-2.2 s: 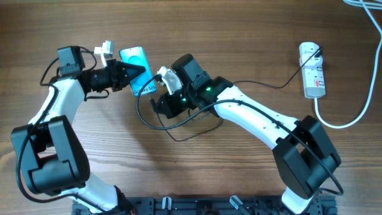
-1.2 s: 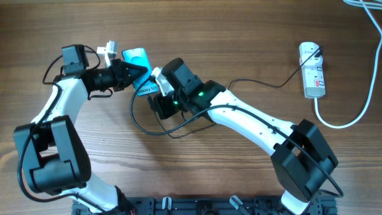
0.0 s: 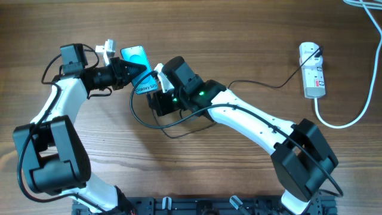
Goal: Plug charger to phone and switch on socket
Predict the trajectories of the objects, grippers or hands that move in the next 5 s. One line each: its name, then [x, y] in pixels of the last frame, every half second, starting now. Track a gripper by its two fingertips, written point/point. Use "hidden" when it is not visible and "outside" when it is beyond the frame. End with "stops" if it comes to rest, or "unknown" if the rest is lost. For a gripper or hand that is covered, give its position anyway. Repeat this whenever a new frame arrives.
phone with turquoise screen: [139, 70] [135, 66] [145, 72] [149, 72] [152, 73] [153, 73] [152, 70] [153, 71] [155, 70] [154, 70] [163, 73]
black charging cable: [223, 100] [222, 98] [227, 103] [229, 103] [230, 104] [230, 105] [229, 104] [229, 104] [230, 105] [230, 105] [233, 106]
robot's left gripper: [145, 69]/[145, 69] [142, 65]/[142, 65] [152, 70]/[152, 70] [151, 70]/[151, 70] [157, 71]/[158, 71] [160, 71]/[160, 71] [159, 70]/[159, 70] [159, 69]/[159, 69] [162, 69]/[162, 69] [161, 68]/[161, 68] [157, 70]/[158, 63]
robot's right gripper: [151, 103]/[151, 103] [148, 99]/[148, 99] [150, 71]/[150, 71] [152, 103]/[165, 98] [152, 111]/[163, 107] [158, 108]/[162, 107] [159, 105]/[160, 105] [146, 100]/[169, 94] [172, 80]/[182, 80] [162, 87]/[163, 87] [169, 86]/[169, 86]

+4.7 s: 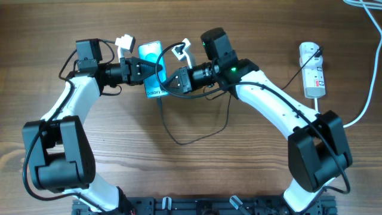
phone with turquoise screen: [153, 69] [169, 76] [182, 82] [184, 88] [185, 91] stops
black charging cable: [230, 105] [236, 106] [241, 108] stops
robot's left gripper: [162, 69]/[161, 67] [145, 70]/[150, 61] [138, 74]/[147, 63] [138, 74]/[147, 63] [138, 74]/[147, 63] [131, 76]/[144, 64] [124, 77]/[140, 65] stops
robot's right gripper: [162, 87]/[162, 87] [180, 86]/[181, 86] [188, 94]/[189, 94] [189, 101]/[193, 101] [191, 101]/[197, 102] [189, 100]/[200, 102] [196, 99]/[209, 100] [203, 77]/[226, 78] [303, 25]/[334, 37] [374, 44]/outside [337, 72]/[357, 91]

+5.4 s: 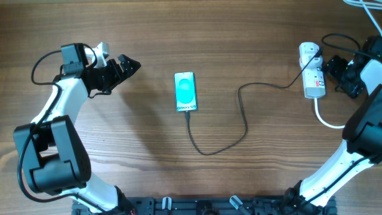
robot's right gripper: [324, 71]/[345, 88] [324, 68]/[345, 84] [321, 68]/[342, 85] [320, 70]/[341, 86] [319, 70]/[340, 87] [318, 75]/[339, 92] [347, 43]/[375, 62] [346, 41]/[374, 58] [346, 41]/[373, 59] [346, 41]/[374, 58] [365, 28]/outside

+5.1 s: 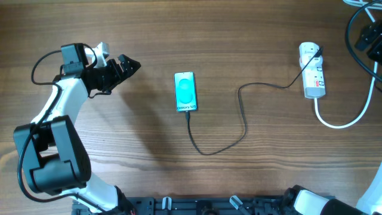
robot's right gripper: [365, 28]/outside [333, 23]/[370, 34] [324, 24]/[364, 33] [324, 24]/[364, 33] [312, 25]/[351, 31] [307, 26]/[347, 31] [294, 29]/[332, 31] [274, 58]/[309, 53] [264, 92]/[294, 89] [259, 109]/[286, 106] [261, 115]/[290, 111]

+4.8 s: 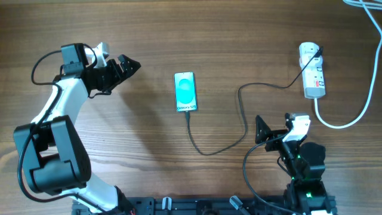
robot's left gripper: [124, 77]/[140, 65] [124, 77]/[140, 65] [124, 77]/[140, 65] [124, 77]/[140, 65] [124, 77]/[140, 65] [124, 77]/[140, 65] [124, 77]/[140, 65] [124, 77]/[141, 66] [156, 61]/[180, 61] [143, 81]/[169, 83] [123, 114]/[149, 113]
robot's right gripper: [258, 117]/[285, 115] [261, 115]/[291, 108] stops

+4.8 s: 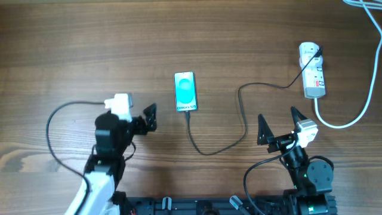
robot's left gripper: [129, 106]/[154, 106] [118, 122]/[144, 120] [102, 114]/[133, 114] stops

